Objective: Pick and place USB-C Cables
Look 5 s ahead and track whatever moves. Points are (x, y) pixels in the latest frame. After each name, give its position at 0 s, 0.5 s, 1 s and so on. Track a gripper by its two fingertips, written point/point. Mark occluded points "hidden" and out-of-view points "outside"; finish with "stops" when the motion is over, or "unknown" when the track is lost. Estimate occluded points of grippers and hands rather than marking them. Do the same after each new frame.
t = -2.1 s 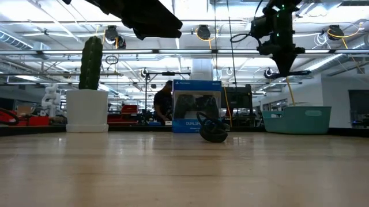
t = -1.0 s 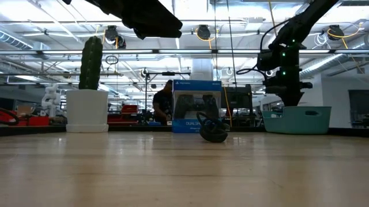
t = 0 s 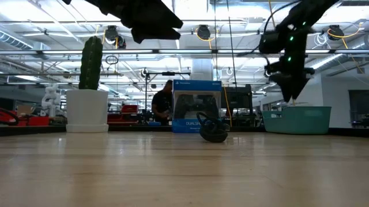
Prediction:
black coiled USB-C cable: (213, 128) (213, 128) (213, 128) (213, 128) (213, 128) (213, 128) (213, 128) (213, 128) (213, 128) (214, 128) (218, 121)
robot's left gripper: (180, 36)/(181, 25) (181, 27)/(186, 17) (185, 8)/outside (183, 8)/outside (176, 25)/(184, 17) (186, 43)/(196, 35) (193, 87)/(205, 83) (196, 113)/(207, 112) (200, 119)/(213, 118) (203, 136)/(217, 136) (205, 135)/(213, 136)
robot's right gripper: (287, 98)/(294, 95) (292, 66)/(299, 67) (283, 64)/(287, 68) (281, 58)/(281, 64) stops

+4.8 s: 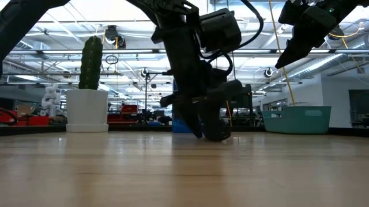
black coiled USB-C cable: (215, 128) (223, 111) (231, 95) (227, 87) (214, 81) (219, 58) (228, 28) (250, 2) (267, 1) hidden (255, 3)
robot's left gripper: (201, 136)/(214, 137) (209, 135)/(210, 135) (219, 115)/(220, 115) (206, 84)/(206, 84) (205, 90)/(205, 91) (205, 79)/(205, 79) (204, 31)/(204, 31) (227, 0)/outside outside outside outside
robot's right gripper: (281, 58)/(279, 63) (281, 58)/(279, 63) (280, 58)/(278, 63) (269, 58)/(266, 65) (272, 68)/(267, 73) (275, 68)/(266, 70) (274, 37)/(265, 31) (283, 3)/outside outside outside outside

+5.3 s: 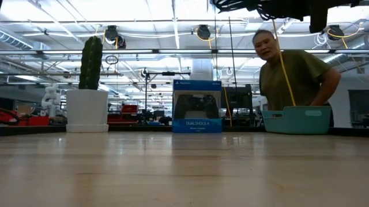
black coiled USB-C cable: (245, 5) (251, 17) (261, 35) (286, 71) (296, 87) (302, 98) (302, 105) (309, 100) (312, 103) (297, 107) hidden
teal plastic basket: (297, 120) (297, 120) (297, 120) (297, 120) (297, 120) (297, 120) (297, 120) (297, 120) (297, 120) (288, 120) (282, 120)
robot's left gripper: outside (171, 27)/(176, 25) (172, 20)/(176, 18) (175, 18)/(179, 16) (176, 18)/(180, 15) (181, 14)/(185, 11) (181, 14)/(184, 11) (181, 15)/(185, 11) (182, 13)/(186, 10) (184, 12)/(188, 9) (186, 13)/(189, 10)
robot's right gripper: (266, 9)/(266, 9) outside (269, 34)/(269, 34) (290, 72)/(290, 72) (304, 85)/(304, 85) (309, 93)/(308, 93) (300, 97)/(299, 96) (309, 88)/(309, 86) (319, 89)/(318, 86) (312, 96)/(312, 96) (295, 99)/(295, 98)

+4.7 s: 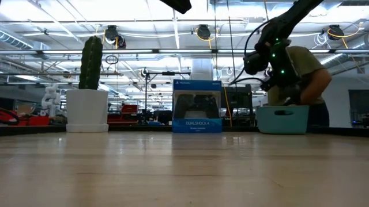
teal plastic basket: (283, 120) (282, 120) (282, 120) (282, 120) (288, 120) (294, 119) stops
robot's left gripper: (186, 12)/(189, 9) (185, 13)/(189, 10) (186, 13)/(190, 9) (187, 11)/(191, 7) (189, 9)/(194, 5) (189, 8)/(194, 3) (183, 9)/(187, 4) (155, 17)/(160, 15) (157, 41)/(157, 40) (142, 58)/(142, 57) (111, 55)/(110, 55)
robot's right gripper: (301, 99)/(301, 98) (289, 99)/(289, 98) (274, 88)/(277, 86) (264, 95)/(265, 95) (281, 107)/(281, 107) (299, 104)/(299, 104) (290, 87)/(290, 87) (278, 61)/(278, 61) (279, 57)/(279, 58) (283, 69)/(283, 69) (284, 61)/(284, 61)

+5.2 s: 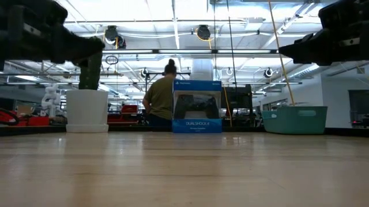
robot's left gripper: (104, 46)/(104, 46) (96, 35)/(95, 35) (90, 32)/(89, 31) (90, 32)/(90, 32) (90, 43)/(89, 42) (89, 48)/(89, 48) (91, 44)/(91, 44) (85, 45)/(85, 44) stops
robot's right gripper: (285, 56)/(285, 56) (290, 44)/(290, 44) (301, 38)/(301, 38) (295, 42)/(295, 42) (291, 54)/(291, 54) stops

